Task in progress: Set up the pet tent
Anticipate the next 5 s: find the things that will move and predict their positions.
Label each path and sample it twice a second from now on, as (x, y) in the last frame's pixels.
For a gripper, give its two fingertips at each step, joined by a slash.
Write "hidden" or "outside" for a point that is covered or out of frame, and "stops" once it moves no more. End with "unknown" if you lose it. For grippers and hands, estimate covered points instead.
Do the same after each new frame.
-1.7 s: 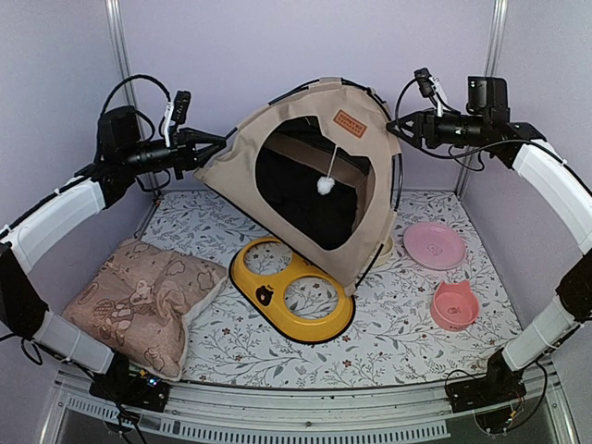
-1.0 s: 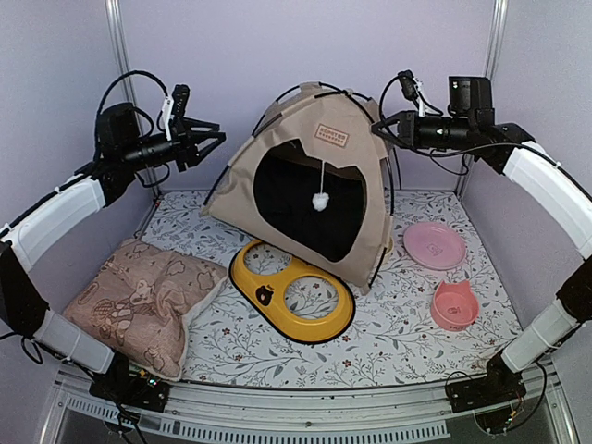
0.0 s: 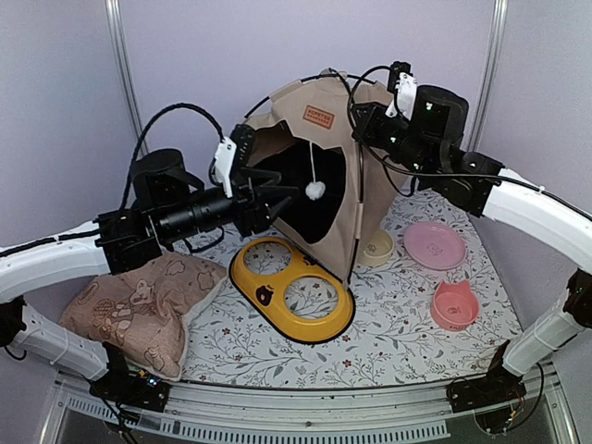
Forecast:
beige pet tent: (317, 172) (317, 184) (322, 188) (316, 191) (314, 191) (311, 187) (305, 177) (297, 166) (295, 179) stops
robot's left gripper: (281, 177)/(297, 192) (306, 214)/(327, 228) (309, 221)/(332, 234) (300, 206)/(324, 218) (307, 213)/(329, 223) (296, 207)/(298, 208) (245, 175)/(246, 175) (221, 158)/(221, 158) stops
robot's right gripper: (354, 108)/(355, 109) (336, 109)/(337, 110) (333, 105)/(333, 105) (329, 110)/(330, 110) (326, 112)/(327, 112) (319, 113)/(323, 114) (324, 109)/(357, 108) (400, 170)/(432, 162) (377, 241)/(401, 230) (362, 290)/(377, 283) (371, 296)/(384, 291)

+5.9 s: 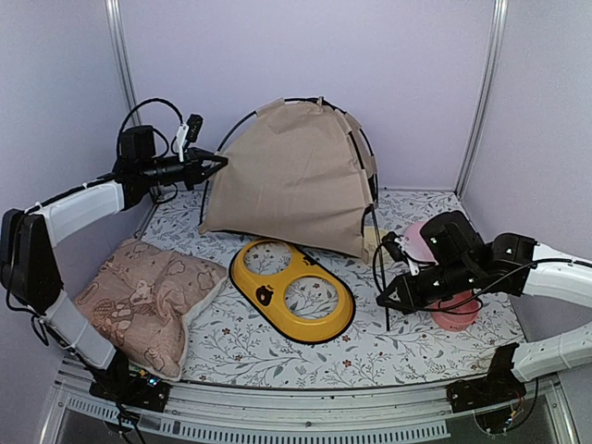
beige pet tent: (294, 181) (290, 191) (276, 179) (269, 176) (259, 170) (261, 166) stops
robot's left gripper: (225, 160)/(225, 161) (218, 126)/(226, 130) (199, 140)/(216, 142) (240, 225)/(256, 231) (258, 232)/(279, 241) (249, 208)/(273, 214) (246, 195)/(267, 199) (246, 194)/(269, 197) (246, 194)/(271, 197) (249, 195)/(274, 199) (251, 195)/(278, 201)
robot's right gripper: (379, 301)/(380, 301) (337, 287)/(338, 287) (294, 271)/(295, 270) (273, 258)/(274, 258) (251, 235)/(252, 235) (231, 209)/(232, 210) (230, 198)/(230, 199) stops

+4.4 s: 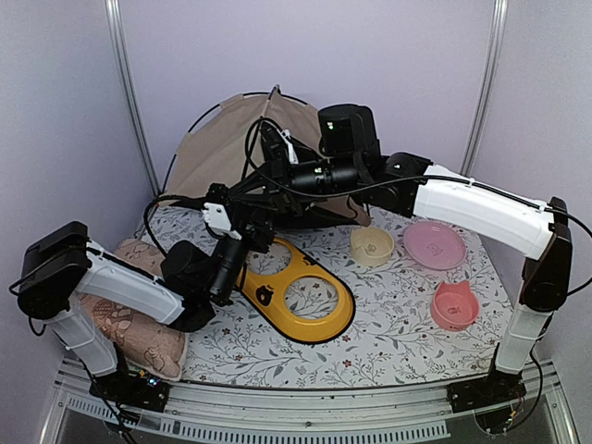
robot's left gripper: (248, 194)/(274, 199) (251, 195)/(277, 201) (250, 193)/(279, 198) (269, 216)/(295, 231) (258, 210)/(284, 222) (260, 209)/(286, 224) (260, 203)/(286, 218) (251, 188)/(278, 202) (249, 174)/(275, 187) (257, 172)/(269, 178) (251, 200)/(251, 200)
robot's right gripper: (229, 197)/(230, 198) (229, 197)/(230, 198) (230, 194)/(231, 195) (226, 188)/(227, 189) (220, 180)/(220, 181) (218, 173)/(218, 174) (216, 170)/(217, 171) (216, 170)/(217, 172) (215, 166)/(215, 167) (215, 163)/(215, 164) (220, 180)/(221, 181)

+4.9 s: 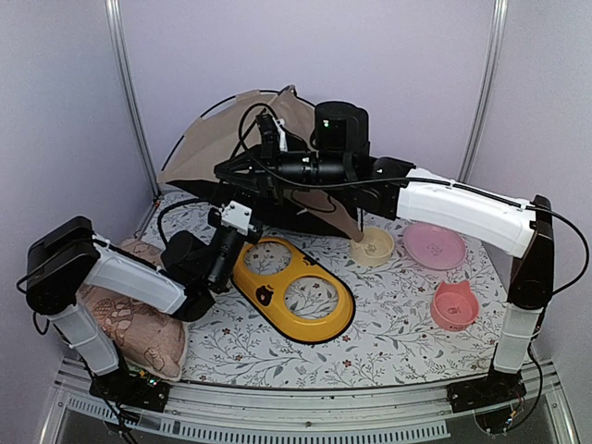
beige pet tent: (263, 164) (262, 170) (258, 176) (243, 176) (236, 176) (235, 176) (235, 176) (235, 176) (234, 176) stops
robot's left gripper: (255, 187)/(255, 187) (247, 235)/(247, 235) (237, 243)/(237, 243) (235, 244)/(235, 244) (237, 247)/(237, 247) (238, 248)/(238, 248) (239, 249)/(239, 249) (239, 249)/(239, 249) (242, 248)/(242, 248) (246, 248)/(246, 248) (219, 239)/(243, 254)
robot's right gripper: (218, 171)/(218, 172) (231, 189)/(232, 190) (235, 196)/(236, 196) (242, 192)/(243, 193) (242, 191)/(243, 191) (240, 191)/(241, 192) (241, 194)/(242, 194) (242, 198)/(243, 199) (245, 202)/(246, 203) (242, 208)/(243, 208) (268, 197)/(295, 203)

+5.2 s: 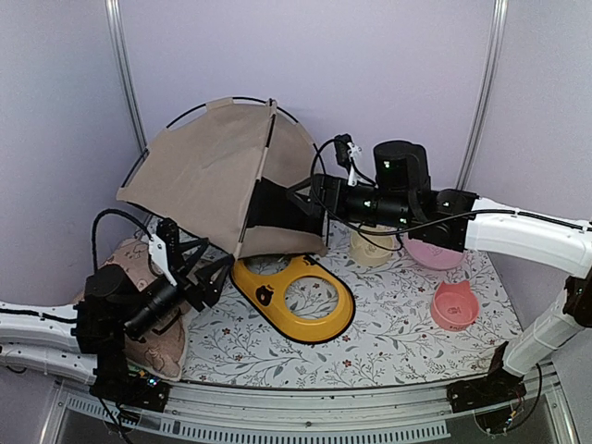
beige pet tent: (229, 180) (227, 207) (227, 222) (227, 224) (250, 192) (277, 181) (295, 195) (303, 213) (309, 225) (314, 225) (305, 202)
robot's left gripper: (211, 242)/(234, 259) (200, 239)/(224, 257) (208, 182)/(242, 183) (210, 157)/(237, 156) (232, 134)/(233, 134) (251, 81)/(252, 81) (245, 113)/(245, 113) (249, 131)/(249, 131) (254, 137)/(254, 137) (262, 118)/(261, 126) (217, 85)/(238, 92)
robot's right gripper: (289, 192)/(319, 198) (316, 187)/(347, 192) (317, 190)/(348, 192) (321, 186)/(352, 185) (332, 178)/(364, 176) (398, 125)/(431, 132) (408, 149)/(442, 150) (387, 151)/(408, 137) (371, 156)/(381, 139) (373, 153)/(373, 152) (363, 135)/(364, 135)

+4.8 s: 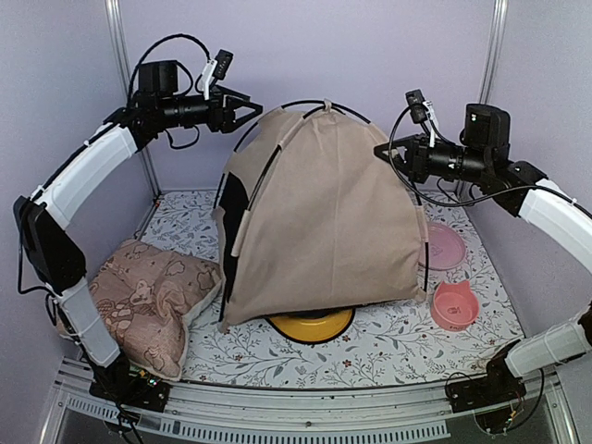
beige pet tent: (319, 221) (288, 180) (270, 197) (265, 203) stops
pink patterned cushion: (143, 306) (143, 306) (143, 306) (143, 306) (143, 306) (142, 303) (141, 275) (141, 226) (141, 177) (183, 140) (239, 114)
robot's left gripper: (250, 100)/(261, 110) (174, 81)/(199, 82) (200, 175)/(223, 175) (169, 230)/(198, 220) (129, 270)/(155, 246) (130, 281)/(150, 260) (138, 266)/(138, 265) (118, 224)/(118, 224) (123, 137)/(123, 137) (162, 40)/(162, 40) (263, 21)/(263, 21)
robot's right gripper: (375, 150)/(376, 150) (328, 129)/(329, 129) (237, 126)/(266, 125) (270, 138)/(304, 131) (286, 181)/(318, 169) (294, 189)/(327, 177) (300, 193)/(332, 183) (304, 186)/(336, 177) (314, 174)/(346, 166) (349, 146)/(382, 144) (400, 136)/(428, 137)

